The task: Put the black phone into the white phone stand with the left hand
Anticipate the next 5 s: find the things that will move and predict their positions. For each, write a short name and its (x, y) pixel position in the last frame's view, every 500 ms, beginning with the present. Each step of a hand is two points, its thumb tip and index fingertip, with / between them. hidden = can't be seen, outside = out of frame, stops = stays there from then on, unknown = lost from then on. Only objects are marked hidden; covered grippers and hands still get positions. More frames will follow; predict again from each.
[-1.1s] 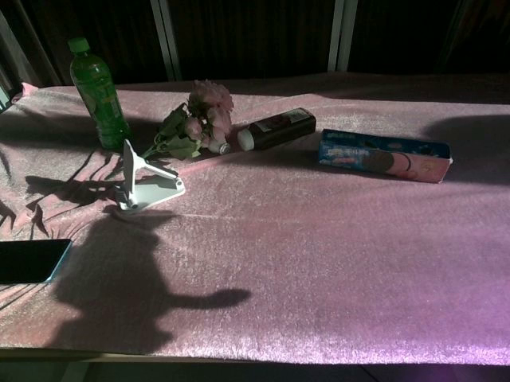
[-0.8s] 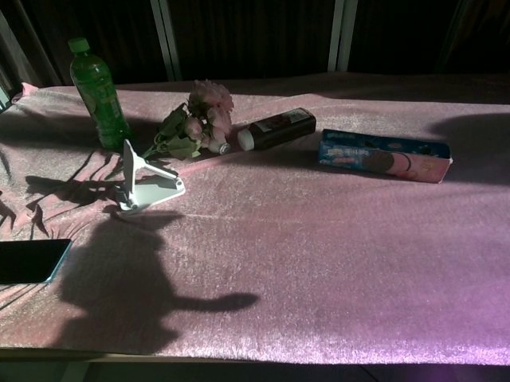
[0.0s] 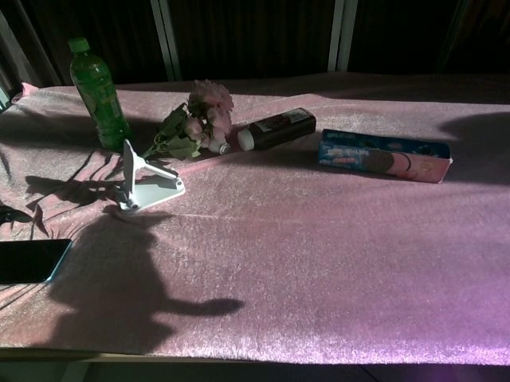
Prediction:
black phone with blue edges: (13, 262) (13, 262) (13, 261) (15, 259) (25, 220) (50, 145) (85, 114) (102, 131) (115, 140) (119, 150) (123, 153)
left black robot hand: (0, 280)/(33, 219) (0, 288)/(54, 228) (3, 288)/(57, 231) (11, 284)/(54, 237) (26, 235)/(59, 188) (52, 152)/(54, 106) (88, 115)/(78, 79) (104, 132)/(93, 94) (120, 143)/(109, 104) (124, 153)/(114, 116) (126, 156)/(119, 120)

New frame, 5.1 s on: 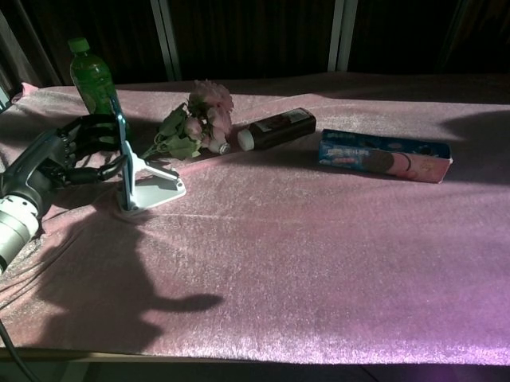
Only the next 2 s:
left black robot hand: (126, 157)/(120, 120) (128, 159)/(124, 121) (127, 158)/(110, 112) (126, 155)/(108, 105) (26, 187)/(33, 115)

